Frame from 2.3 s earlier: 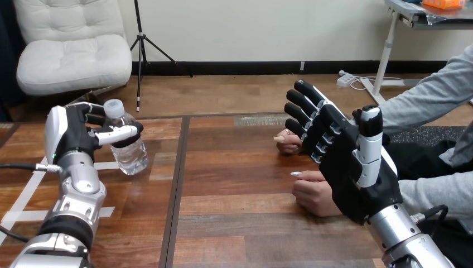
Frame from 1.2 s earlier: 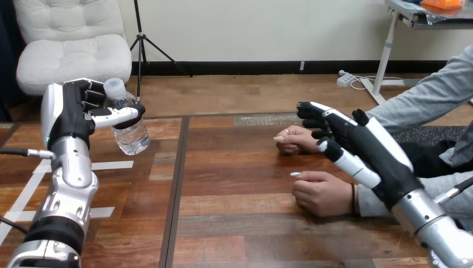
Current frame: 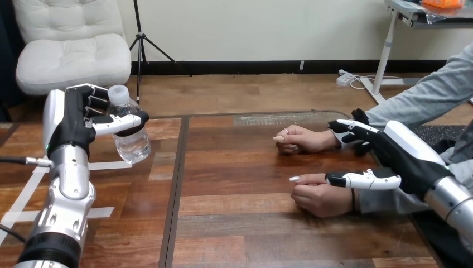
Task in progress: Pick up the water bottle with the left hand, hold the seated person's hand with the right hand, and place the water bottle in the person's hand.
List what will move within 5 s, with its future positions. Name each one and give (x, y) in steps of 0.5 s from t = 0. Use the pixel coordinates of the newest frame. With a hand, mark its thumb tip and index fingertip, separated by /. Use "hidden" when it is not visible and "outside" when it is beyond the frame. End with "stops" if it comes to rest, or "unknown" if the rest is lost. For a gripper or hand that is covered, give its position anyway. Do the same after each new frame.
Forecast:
right robot hand: (327, 178)/(329, 125) (327, 182)/(330, 129) (327, 190)/(327, 135) (334, 197)/(333, 144) (343, 210)/(338, 154) (349, 215)/(340, 159) (355, 222)/(343, 167) (363, 225)/(347, 170) (371, 226)/(353, 173) (372, 224)/(356, 173) (369, 221)/(356, 171)
human hand with thin black wristband on the left: (291, 178)/(297, 190) (290, 179)/(296, 190) (289, 179)/(296, 190) (288, 179)/(296, 190) (287, 180)/(295, 190) (286, 179)/(294, 190) (285, 181)/(293, 191) (283, 181)/(293, 191) (282, 183)/(292, 192) stops

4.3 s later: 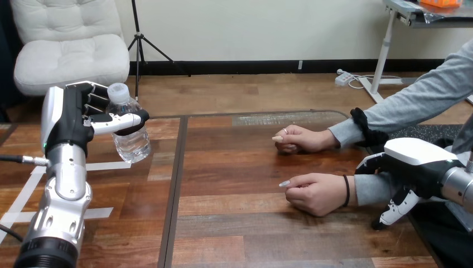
right robot hand: (373, 225)/(356, 174) (370, 222)/(356, 172) (368, 220)/(356, 170) (361, 214)/(353, 164) (355, 210)/(350, 159) (352, 207)/(348, 157) (350, 204)/(348, 157) (350, 201)/(349, 156) (349, 198)/(350, 156) stops
human hand with thin black wristband on the left: (281, 184)/(291, 192) (279, 185)/(290, 192) (278, 186)/(289, 191) (274, 181)/(286, 187) (270, 171)/(282, 178) (269, 164)/(279, 173) (269, 161)/(279, 171) (271, 158)/(280, 167) (273, 155)/(281, 164) stops

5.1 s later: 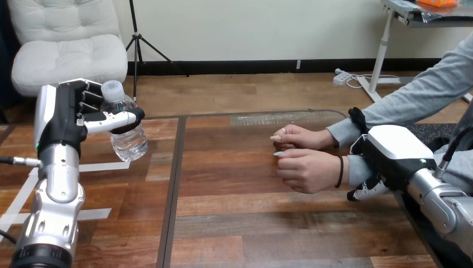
clear water bottle: (124, 122) (124, 123) (124, 123) (124, 124) (124, 126) (123, 127) (123, 128) (124, 128) (125, 126) (126, 125) (134, 122)
left robot hand: (142, 113)/(117, 94) (142, 113)/(117, 95) (142, 113)/(117, 95) (141, 114)/(117, 96) (141, 116)/(117, 98) (141, 118)/(117, 100) (141, 118)/(117, 101) (141, 118)/(117, 100) (142, 117)/(118, 99) (143, 115)/(119, 98) (151, 113)/(127, 93)
human hand with thin black wristband on the left: (275, 154)/(282, 164) (274, 154)/(281, 164) (273, 154)/(278, 164) (272, 155)/(275, 165) (270, 156)/(272, 166) (269, 157)/(269, 166) (269, 157)/(266, 166) (268, 157)/(264, 165) (269, 156)/(262, 166) stops

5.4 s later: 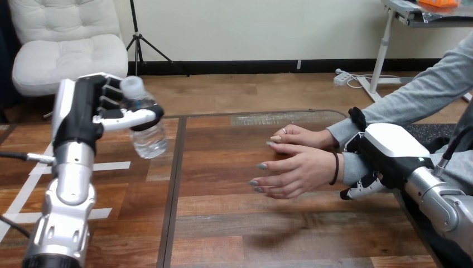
clear water bottle: (144, 118) (155, 118) (164, 121) (172, 124) (183, 126) (194, 130) (205, 133) (214, 135) (214, 136) (216, 136) (218, 134)
left robot hand: (161, 111)/(138, 89) (172, 112)/(148, 88) (180, 114)/(157, 90) (188, 117)/(166, 94) (198, 120)/(177, 96) (209, 124)/(188, 100) (220, 127)/(199, 103) (228, 130)/(208, 106) (229, 131)/(209, 107) (231, 131)/(211, 106) (233, 130)/(213, 104)
right robot hand: (342, 195)/(345, 153) (339, 192)/(342, 150) (337, 191)/(340, 149) (336, 191)/(339, 149) (334, 189)/(338, 147) (331, 187)/(335, 145) (328, 186)/(333, 142) (325, 184)/(331, 141) (323, 184)/(329, 141) (319, 184)/(324, 140) (313, 182)/(319, 137)
human hand with thin black wristband on the left: (268, 143)/(258, 166) (265, 136)/(254, 164) (263, 132)/(251, 164) (261, 133)/(250, 164) (259, 133)/(248, 164) (256, 131)/(244, 164) (252, 128)/(241, 164) (250, 127)/(238, 164) (247, 127)/(235, 164) (242, 129)/(231, 165) (237, 125)/(227, 161)

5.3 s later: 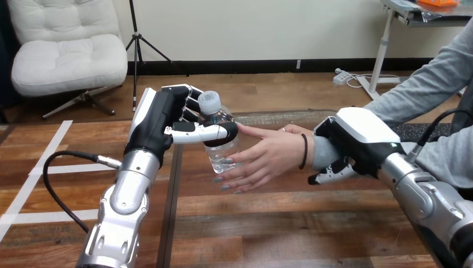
clear water bottle: (220, 133) (223, 135) (227, 136) (231, 138) (235, 138) (239, 136) (242, 135) stops
left robot hand: (235, 129)/(215, 103) (239, 130)/(219, 104) (244, 132)/(222, 106) (247, 134)/(226, 108) (251, 134)/(230, 107) (255, 133)/(234, 105) (259, 132)/(237, 104) (257, 131)/(236, 102) (256, 129)/(235, 101) (254, 119)/(234, 90) (248, 101)/(224, 80)
human hand with thin black wristband on the left: (234, 123)/(225, 159) (238, 125)/(222, 161) (242, 129)/(217, 166) (245, 135)/(217, 166) (249, 135)/(220, 162) (252, 134)/(224, 160) (254, 134)/(226, 159) (254, 133)/(226, 158) (254, 132)/(225, 156) (254, 132)/(225, 151) (253, 133)/(224, 152)

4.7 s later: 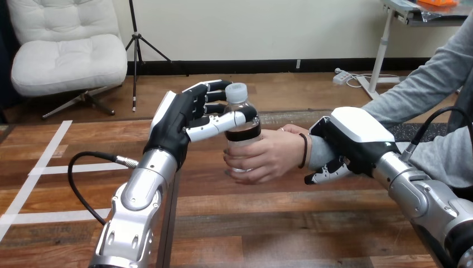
clear water bottle: (242, 131) (241, 132) (241, 132) (242, 129) (244, 128) (246, 128) (251, 136) (256, 144) (256, 154) (260, 160) (264, 162)
left robot hand: (253, 112)/(231, 84) (244, 95)/(220, 76) (227, 83)/(206, 70) (198, 73)/(189, 69) (169, 78)/(163, 77) (140, 84)/(137, 87) (127, 84)/(129, 87) (116, 85)/(121, 88) (111, 89)/(118, 91) (107, 99)/(118, 97) (104, 106)/(119, 102)
right robot hand: (307, 180)/(311, 135) (306, 181)/(311, 136) (306, 181)/(310, 136) (307, 180)/(312, 136) (309, 180)/(314, 134) (310, 179)/(316, 133) (301, 180)/(307, 137) (291, 179)/(299, 139) (284, 167)/(291, 133) (287, 150)/(292, 120) (290, 138)/(293, 110)
human hand with thin black wristband on the left: (253, 133)/(225, 152) (253, 134)/(223, 152) (253, 134)/(223, 153) (254, 132)/(224, 150) (256, 131)/(227, 148) (257, 130)/(228, 148) (263, 135)/(235, 153) (268, 140)/(240, 159) (268, 147)/(240, 168) (272, 153)/(244, 173) (275, 157)/(248, 175)

